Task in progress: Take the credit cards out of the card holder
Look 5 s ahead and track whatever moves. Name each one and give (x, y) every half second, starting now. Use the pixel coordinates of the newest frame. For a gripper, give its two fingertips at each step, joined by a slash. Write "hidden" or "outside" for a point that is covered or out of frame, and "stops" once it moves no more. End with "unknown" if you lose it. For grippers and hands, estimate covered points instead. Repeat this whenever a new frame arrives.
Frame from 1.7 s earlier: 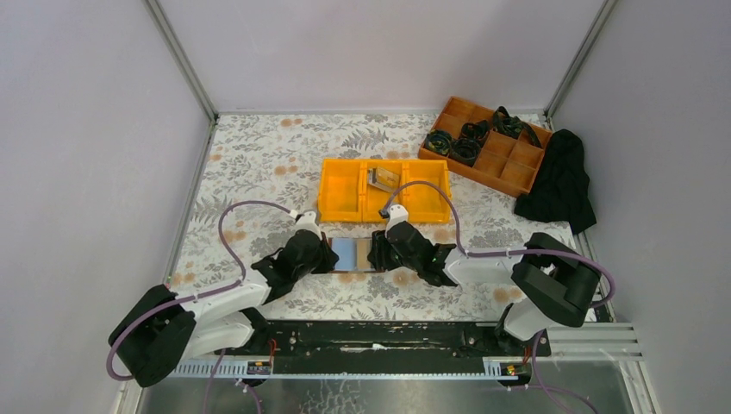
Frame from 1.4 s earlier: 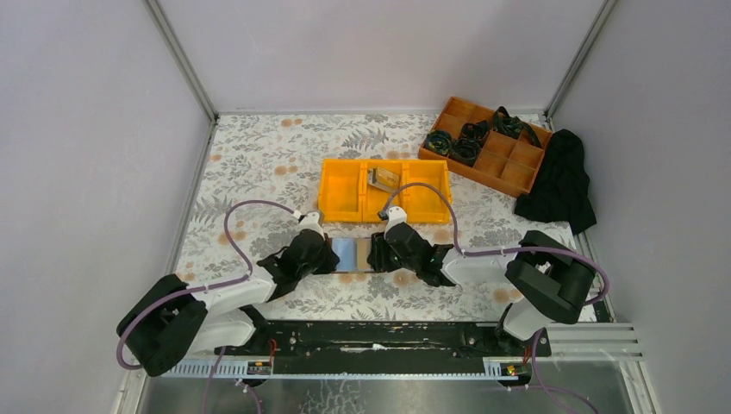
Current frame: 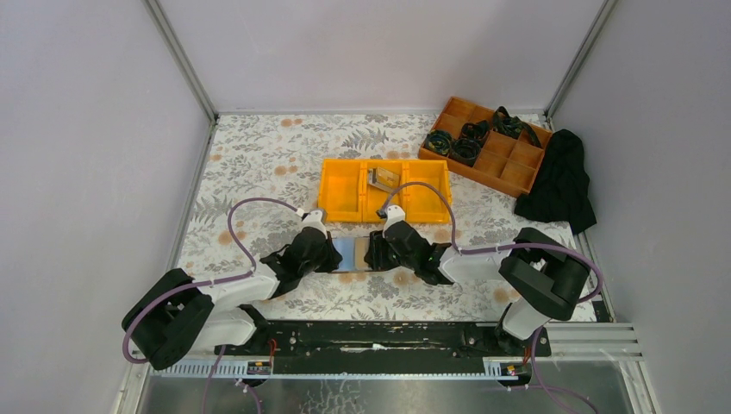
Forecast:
robot's right gripper: (365, 258)/(376, 254) (358, 254)/(369, 250) (345, 252)/(355, 248) (333, 260)/(345, 254) (337, 255)/(349, 249) (354, 253)/(364, 248) (351, 254)/(361, 249) stops

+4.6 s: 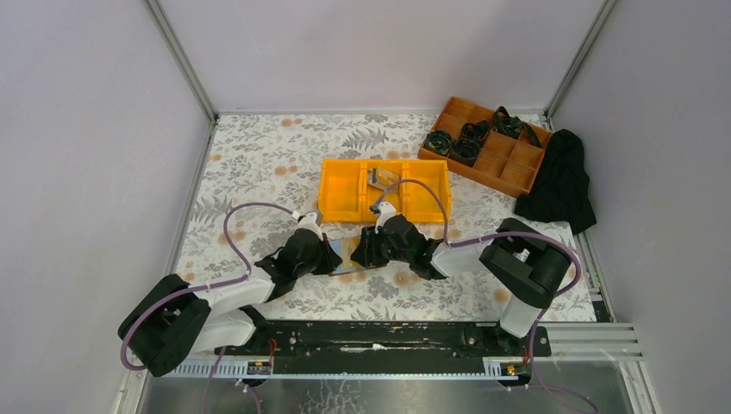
gold credit card: (354, 253) (354, 253) (354, 253) (355, 251) (357, 250) (370, 245) (373, 255) (373, 272) (372, 276) (370, 273) (362, 251)
robot's left gripper: (341, 259)/(341, 259) (341, 259)/(341, 259) (342, 259)/(342, 259) (341, 259)/(341, 259) (339, 259)/(342, 259) (338, 259)/(348, 259) (356, 254)/(364, 259) (361, 255)/(365, 261) (364, 262)/(365, 264) (364, 264)/(364, 264) (351, 242)/(351, 242)
robot's right gripper: (351, 256)/(360, 253) (353, 257)/(361, 254) (351, 257)/(358, 254) (356, 254)/(356, 254) (363, 252)/(363, 252) (378, 247)/(378, 247) (384, 258)/(384, 258) (384, 274)/(384, 274) (382, 276)/(382, 276) (382, 274)/(383, 273) (399, 259)/(415, 245)

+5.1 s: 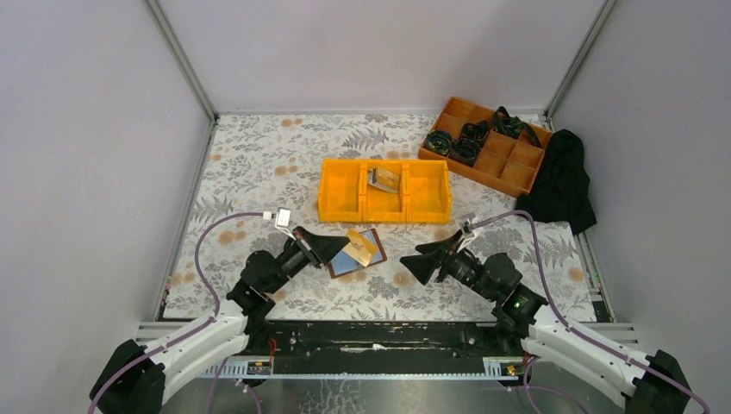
gold credit card: (360, 247) (369, 240) (369, 240) (368, 242) (371, 247) (379, 259) (385, 269) (385, 272) (383, 274) (383, 274) (386, 262)
robot's left gripper: (348, 238)/(348, 238) (356, 230)/(356, 230) (355, 229)/(355, 229) (354, 233)/(354, 233) (361, 239)/(361, 240) (369, 263)/(367, 267) (371, 263)/(368, 270) (371, 264)/(369, 269) (371, 265)/(371, 268) stops
robot's right gripper: (401, 258)/(416, 246) (395, 258)/(400, 251) (386, 255)/(390, 247) (381, 249)/(381, 248) (385, 251)/(385, 251) (396, 261)/(396, 261) (401, 274)/(401, 274) (400, 275)/(400, 275) (398, 276)/(398, 276) (398, 276)/(398, 276) (400, 274)/(402, 268)

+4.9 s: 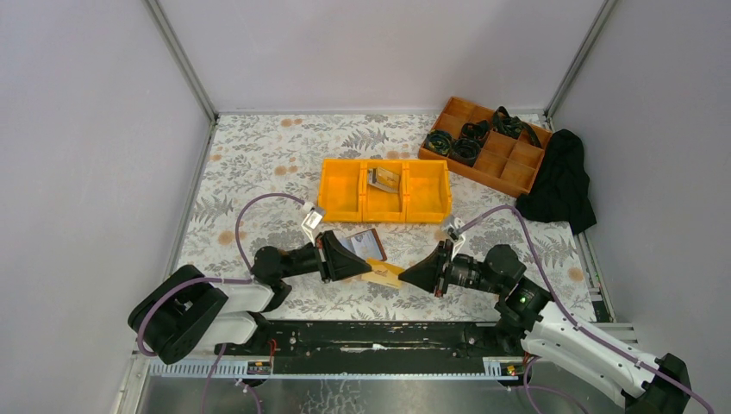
gold credit card: (384, 273) (392, 232) (384, 184) stops
robot's left gripper: (371, 264)/(371, 264) (380, 225)/(380, 225) (373, 181)/(373, 181) (371, 165)/(371, 165) (380, 167)/(380, 167) (384, 167)/(384, 167) (384, 167)/(384, 167) (380, 165)/(385, 164) (369, 161)/(375, 160) (365, 183)/(366, 183) (348, 242)/(348, 242)
robot's right gripper: (399, 274)/(399, 274) (418, 254)/(427, 246) (426, 255)/(437, 250) (427, 258)/(438, 252) (424, 258)/(436, 253) (424, 259)/(435, 254) (425, 259)/(436, 254) (425, 261)/(436, 256) (424, 261)/(435, 257) (418, 260)/(420, 259) (390, 257)/(392, 256)

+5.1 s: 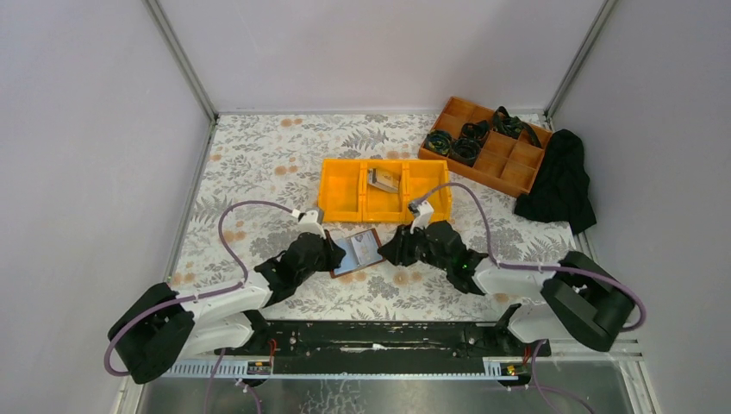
robot's left gripper: (345, 251)/(345, 251) (345, 253)/(345, 253) (346, 252)/(346, 252) (346, 253)/(346, 253) (346, 253)/(346, 253) (348, 255)/(348, 255) (350, 254)/(350, 254) (352, 254)/(352, 254) (353, 255)/(353, 255) (353, 266)/(353, 266) (353, 259)/(364, 257)
robot's right gripper: (378, 250)/(385, 247) (371, 243)/(374, 242) (373, 248)/(383, 245) (373, 251)/(383, 248) (368, 254)/(376, 251) (365, 255)/(372, 252) (363, 258)/(369, 255) (359, 255)/(359, 255) (364, 255)/(370, 253) (375, 260)/(383, 257) (377, 260)/(385, 258)

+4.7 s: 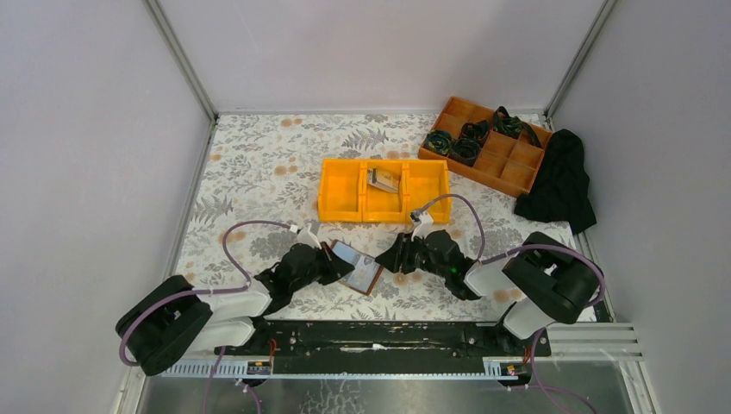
brown card holder with blue sleeves: (353, 266) (355, 268) (355, 269) (352, 272) (358, 284) (361, 289) (361, 289) (363, 288) (362, 283) stops
robot's left gripper: (353, 267)/(354, 266) (360, 257)/(372, 257) (352, 265)/(365, 266) (357, 267)/(368, 268) (364, 278)/(372, 277) (366, 267)/(372, 266) (362, 265)/(367, 265) (370, 308)/(377, 309) (359, 306)/(371, 309) (355, 294)/(368, 297) (355, 278)/(367, 278)

